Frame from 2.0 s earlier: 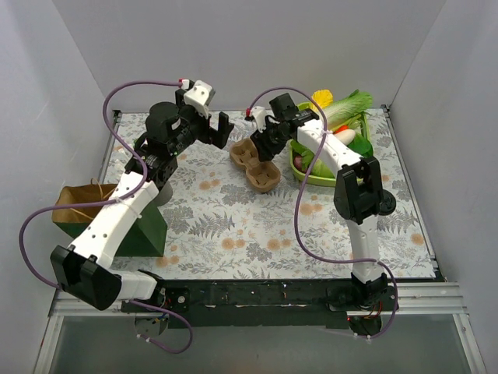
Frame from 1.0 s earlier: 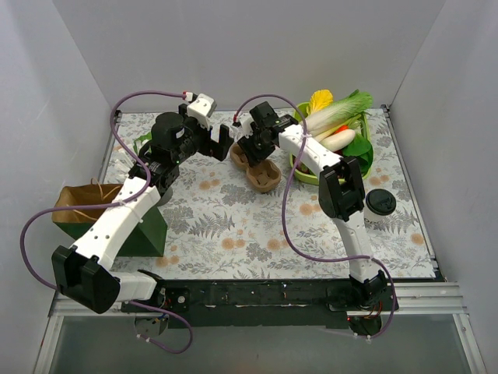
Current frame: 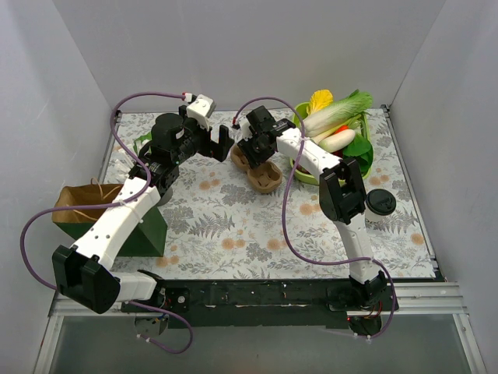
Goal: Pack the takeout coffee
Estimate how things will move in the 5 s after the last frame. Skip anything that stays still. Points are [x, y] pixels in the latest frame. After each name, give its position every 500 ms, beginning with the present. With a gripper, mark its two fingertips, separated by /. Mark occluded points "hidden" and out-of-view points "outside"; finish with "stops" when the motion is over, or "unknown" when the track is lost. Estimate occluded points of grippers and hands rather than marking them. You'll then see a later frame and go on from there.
brown pulp cup carrier: [256, 165] [256, 165] [256, 162] [260, 153] [255, 152] [252, 137] [258, 143] [259, 145] [255, 159] stops
brown pulp cup carrier: [256, 167] [256, 167] [256, 165] [257, 162] [252, 163] [250, 149] [255, 154] [257, 157] [255, 162] stops
robot's left gripper: [208, 126]/[234, 140] [207, 126]/[233, 140] [209, 126]/[235, 139] [209, 126]/[235, 139] [210, 128]/[236, 141] [209, 136]/[235, 146] [209, 145]/[235, 147] [214, 151]/[239, 149] [204, 163]/[226, 155] [204, 157]/[227, 151] [215, 156]/[236, 156]
robot's right gripper: [252, 167]/[260, 161] [254, 167]/[261, 162] [250, 162]/[255, 156] [256, 153]/[261, 148] [249, 153]/[254, 149] [248, 138]/[253, 133] [254, 142]/[258, 139] [252, 142]/[256, 139] [254, 137]/[254, 137] [251, 148]/[260, 142] [259, 156]/[265, 150]

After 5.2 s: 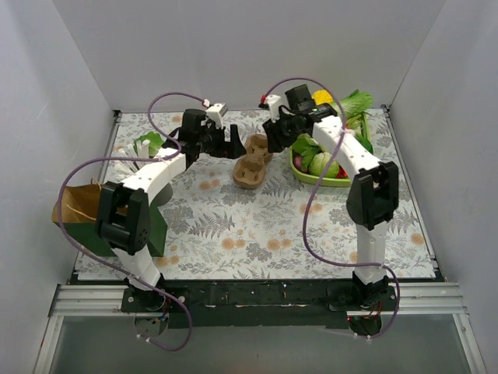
robot's left gripper: [227, 148]/[245, 151] [247, 143]/[260, 147] [250, 143]/[262, 147] [250, 150]/[262, 155] [250, 153]/[263, 157] [248, 153]/[263, 159] [251, 156]/[263, 160] [252, 157]/[261, 161] [255, 159]/[262, 165] [254, 143]/[255, 144] [252, 146]/[260, 153]
robot's right gripper: [270, 150]/[277, 144] [303, 131]/[313, 123] [315, 135]/[325, 128] [319, 133]/[329, 128] [320, 133]/[330, 128] [320, 133]/[330, 127] [320, 134]/[331, 129] [321, 135]/[332, 129] [321, 138]/[331, 132] [319, 139]/[329, 134] [311, 151]/[321, 147]

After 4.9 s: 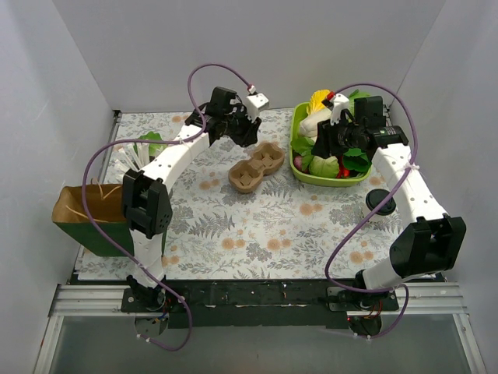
brown pulp cup carrier: [256, 167] [256, 167] [256, 167] [256, 167] [256, 167] [256, 167] [256, 167] [255, 163] [252, 155] [249, 149] [249, 168]
brown pulp cup carrier: [256, 168] [256, 168] [256, 168] [256, 168] [256, 168] [256, 168] [256, 168] [255, 165] [252, 157] [250, 152] [251, 172]
robot's left gripper: [253, 137]/[257, 142] [256, 155]/[266, 163] [256, 155]/[264, 162] [256, 156]/[264, 163] [256, 158]/[264, 165] [256, 160]/[263, 165] [256, 160]/[262, 165] [256, 149]/[262, 153] [248, 149]/[253, 153] [248, 148]/[253, 152] [250, 163]/[254, 166]
robot's right gripper: [312, 151]/[322, 147] [311, 152]/[320, 148] [310, 155]/[320, 151] [310, 155]/[320, 151] [311, 155]/[320, 151] [311, 155]/[320, 151] [311, 155]/[320, 151] [310, 156]/[320, 152] [310, 156]/[320, 152] [296, 163]/[309, 156] [273, 164]/[281, 157]

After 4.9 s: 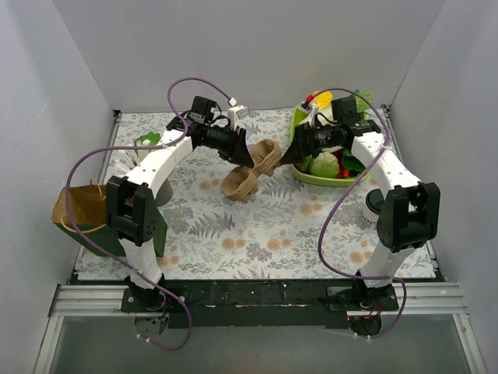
brown pulp cup carrier: [251, 168] [245, 168] [235, 190] [227, 187] [226, 187] [226, 187] [226, 187] [225, 188] [223, 189] [216, 187] [216, 181]
brown pulp cup carrier: [252, 172] [247, 173] [238, 191] [232, 188] [231, 188] [231, 188] [230, 188] [229, 190] [227, 191] [222, 194] [222, 194]
robot's left gripper: [249, 162]/[253, 164] [248, 163]/[252, 165] [250, 164]/[251, 164] [235, 177]/[242, 180] [216, 179]/[230, 181] [221, 184]/[231, 185] [225, 186]/[227, 186] [223, 188]/[224, 188] [219, 187]/[220, 187] [215, 183]/[216, 183] [213, 177]/[214, 178]
robot's right gripper: [279, 161]/[289, 156] [267, 165]/[276, 159] [272, 177]/[286, 171] [275, 174]/[289, 166] [278, 178]/[293, 169] [278, 180]/[292, 171] [244, 187]/[256, 178] [232, 191]/[245, 183] [226, 194]/[242, 184] [233, 196]/[249, 184] [244, 197]/[260, 187]

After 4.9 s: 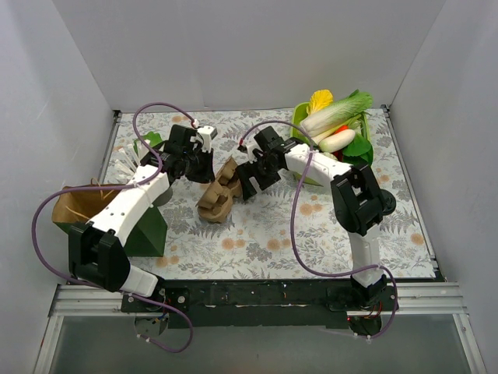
brown pulp cup carrier: [217, 186] [212, 149] hidden [195, 161] [200, 164] [205, 167] stops
brown pulp cup carrier: [222, 194] [227, 197] [228, 198] [228, 198] [230, 198] [236, 191] [260, 150] [260, 145] stops
robot's left gripper: [213, 178]/[214, 178] [208, 145]/[210, 146] [194, 139]/[196, 140] [192, 151]/[205, 161] [205, 212]/[206, 216] [214, 223]/[214, 224] [243, 172]/[243, 173] [231, 152]/[243, 169] [140, 57]/[177, 66] [127, 63]/[165, 70] [128, 76]/[165, 83]
robot's right gripper: [245, 199]/[261, 189] [243, 185]/[259, 174] [249, 184]/[265, 173] [252, 184]/[268, 172] [254, 182]/[269, 169] [256, 182]/[272, 168] [277, 169]/[294, 157] [273, 168]/[288, 156] [176, 166]/[181, 144] [128, 180]/[135, 160] [130, 187]/[138, 172]

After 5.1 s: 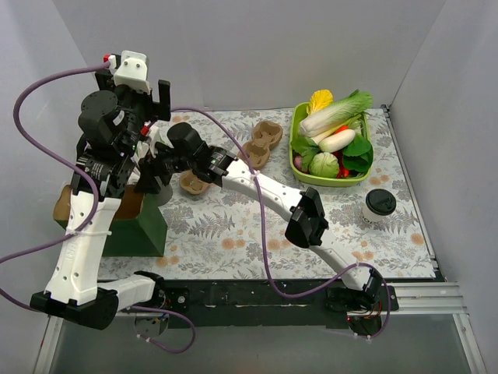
green paper bag: [111, 219] [128, 216] [220, 207] [265, 208] [281, 208] [284, 191] stops
robot's left gripper: [128, 80]/[165, 87] [126, 81]/[163, 87] [143, 83]/[177, 90] [186, 121]/[208, 130] [198, 156]/[214, 163] [199, 163]/[212, 168] [199, 163]/[210, 168] [198, 164]/[210, 169] [198, 164]/[209, 169] [198, 167]/[209, 171] [199, 169]/[209, 173]
robot's right gripper: [134, 189]/[141, 176] [155, 183]/[156, 180] [236, 175]/[236, 175] [295, 171]/[295, 171] [310, 172]/[310, 172] [313, 163]/[313, 163] stops

